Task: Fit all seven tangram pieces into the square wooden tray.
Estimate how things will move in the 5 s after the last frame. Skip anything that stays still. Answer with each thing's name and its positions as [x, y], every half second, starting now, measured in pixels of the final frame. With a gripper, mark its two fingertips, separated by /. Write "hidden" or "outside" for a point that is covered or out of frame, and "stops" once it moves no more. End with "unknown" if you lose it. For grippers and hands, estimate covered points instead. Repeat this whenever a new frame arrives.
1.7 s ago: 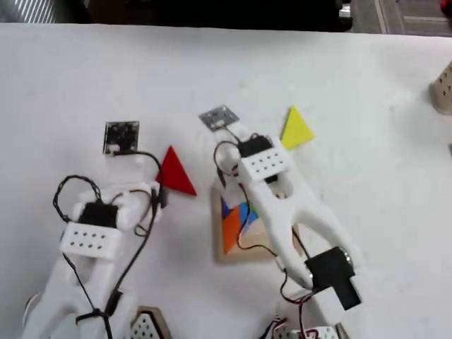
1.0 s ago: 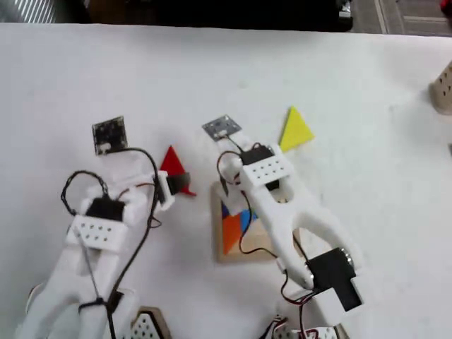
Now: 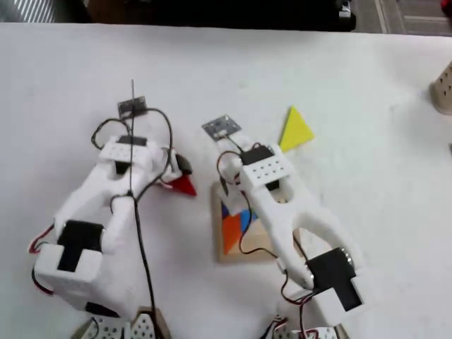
large red triangle: [174, 174] [175, 174] [176, 174] [176, 174] [186, 173] [194, 172] [194, 172] [194, 172] [193, 168] stops
left gripper: [156, 177]/[191, 170] [157, 177]/[189, 171] [158, 177]/[187, 173] [158, 177]/[186, 173] [169, 172]/[197, 169] [176, 163]/[205, 160] [178, 167]/[204, 166] [181, 171]/[204, 170] [183, 169]/[199, 170] [182, 167]/[196, 169] [179, 164]/[196, 167]
right gripper: [240, 210]/[232, 214] [241, 209]/[232, 213] [241, 209]/[233, 213] [242, 208]/[234, 212] [243, 208]/[234, 212] [247, 207]/[239, 211] stops

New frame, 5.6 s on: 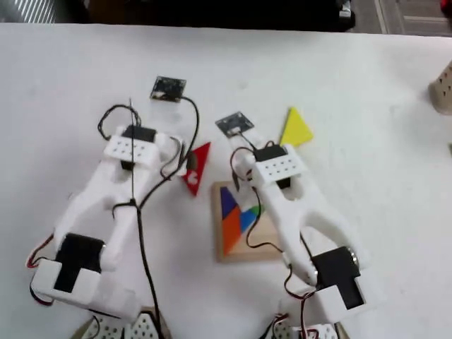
large red triangle: [194, 167] [194, 167] [194, 167] [194, 167] [194, 167] [194, 167] [194, 165] [193, 164] [191, 162] [190, 157] [195, 167]
left gripper: [177, 160]/[195, 166] [178, 162]/[201, 167] [181, 163]/[202, 167] [181, 164]/[208, 175] [182, 165]/[208, 178] [182, 162]/[206, 177] [182, 155]/[201, 173] [182, 155]/[202, 171] [182, 154]/[202, 169] [183, 147]/[195, 157] [187, 153]/[196, 162]

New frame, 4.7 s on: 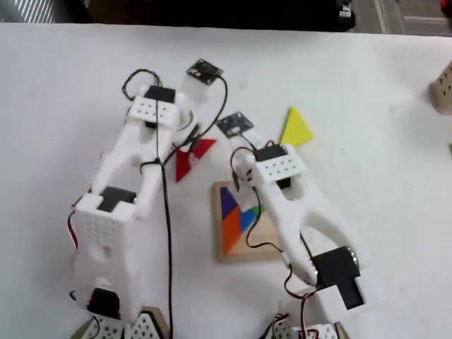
large red triangle: [189, 155] [198, 175] [195, 179] [191, 182] [185, 181] stops
left gripper: [183, 144]/[192, 152] [190, 159]/[198, 168] [188, 162]/[196, 171] [186, 165]/[194, 174] [176, 167]/[183, 177] [173, 167]/[187, 184] [175, 168]/[192, 191] [178, 170]/[195, 194] [179, 170]/[196, 194] [179, 167]/[199, 190] [180, 168]/[200, 186]
right gripper: [250, 206]/[242, 210] [252, 206]/[244, 209] [259, 203]/[250, 207] [266, 201]/[257, 204] [271, 202]/[262, 205] stops

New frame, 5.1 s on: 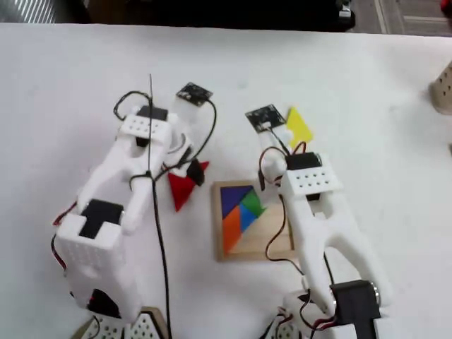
large red triangle: [185, 182] [187, 183] [191, 184] [194, 185] [199, 187] [212, 189] [227, 196] [235, 199] [236, 200] [230, 198] [229, 197]
square wooden tray: [256, 221] [256, 221] [256, 221] [256, 221] [256, 221] [260, 222] [271, 225] [277, 227] stops
purple triangle: [231, 197] [231, 197] [231, 197] [231, 197] [232, 197] [239, 196] [251, 198] [258, 200] [262, 200] stops
orange parallelogram: [231, 229] [231, 229] [231, 229] [231, 229] [232, 229] [236, 228] [246, 229] [251, 230] stops
small blue triangle: [246, 218] [246, 218] [246, 218] [246, 218] [247, 218] [252, 219] [262, 221] [268, 223] stops
green square: [256, 202] [256, 202] [256, 202] [256, 202] [257, 202] [264, 204] [276, 208] [282, 210] stops
left gripper: [180, 168]/[201, 185] [182, 171]/[201, 189] [186, 175]/[205, 194] [190, 176]/[202, 192] [193, 177]/[202, 191] [204, 182]/[212, 194] [220, 188]/[229, 199] [232, 191]/[240, 201] [237, 194]/[250, 208] [235, 194]/[246, 205] [234, 194]/[244, 203]
right gripper: [272, 203]/[263, 206] [272, 203]/[263, 206] [272, 203]/[263, 206] [272, 203]/[263, 206] [272, 203]/[263, 206] [272, 202]/[263, 205] [275, 201]/[266, 204] [281, 200]/[272, 202] [298, 202]/[289, 203] [302, 202]/[293, 203] [311, 207]/[302, 207]

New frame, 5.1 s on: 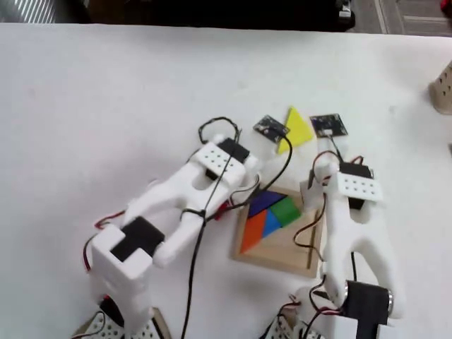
large red triangle: [229, 197] [225, 198] hidden hidden hidden hidden hidden hidden [281, 262] stops
square wooden tray: [279, 229] [279, 229] [279, 229] [279, 229] [279, 229] [279, 229] [278, 231] [276, 237] [274, 242] stops
purple triangle: [263, 201] [263, 201] [263, 201] hidden hidden hidden hidden hidden hidden [254, 217] [254, 217]
orange parallelogram: [253, 231] [253, 231] hidden hidden [253, 231] [253, 231] [252, 234] [250, 243] [248, 249] stops
small blue triangle: [270, 224] [270, 224] hidden hidden hidden hidden hidden hidden [265, 239] stops
green square: [285, 211] [285, 211] [285, 211] [285, 211] hidden hidden [283, 214] [280, 220] [278, 225] stops
left gripper: [234, 194]/[244, 203] [229, 192]/[239, 203] [226, 218]/[227, 233] [253, 224]/[253, 241] [261, 219]/[263, 236] [261, 225]/[261, 242] [258, 228]/[259, 248] [253, 225]/[253, 253] [234, 219]/[240, 251] [166, 199]/[193, 222] [139, 189]/[174, 210]
right gripper: [313, 208]/[304, 208] [323, 215]/[314, 213] [338, 223]/[328, 221] [358, 235]/[350, 230] [381, 254]/[374, 246] [381, 254]/[374, 246] [380, 253]/[374, 246] [379, 253]/[373, 245] [376, 253]/[369, 245] [361, 251]/[352, 247] [318, 256]/[308, 258]

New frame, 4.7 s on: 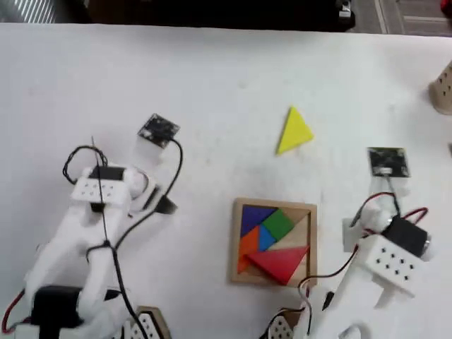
square wooden tray: [274, 242] [274, 242] [274, 242] [274, 242] [274, 242] [274, 242] [277, 242] [282, 241] [287, 240] [294, 239] [297, 238]
purple triangle: [254, 217] [254, 217] [254, 217] [254, 217] [254, 217] [254, 217] [257, 216] [263, 214] [271, 212] [281, 207] [285, 206]
orange parallelogram: [248, 249] [248, 249] [248, 249] [248, 249] [248, 249] [248, 249] [250, 247] [254, 244] [259, 240] [267, 235] [270, 233]
small blue triangle: [265, 239] [265, 239] [265, 239] [265, 239] [265, 239] hidden hidden hidden [276, 237] [284, 233] [287, 232]
right gripper: [355, 251]/[345, 248] [292, 259]/[283, 266] [280, 264]/[274, 272] [284, 252]/[275, 256] [284, 254]/[275, 256] [265, 268]/[259, 276] [263, 264]/[256, 273] [271, 247]/[263, 255] [281, 231]/[271, 237] [295, 219]/[284, 225] [303, 215]/[292, 220]

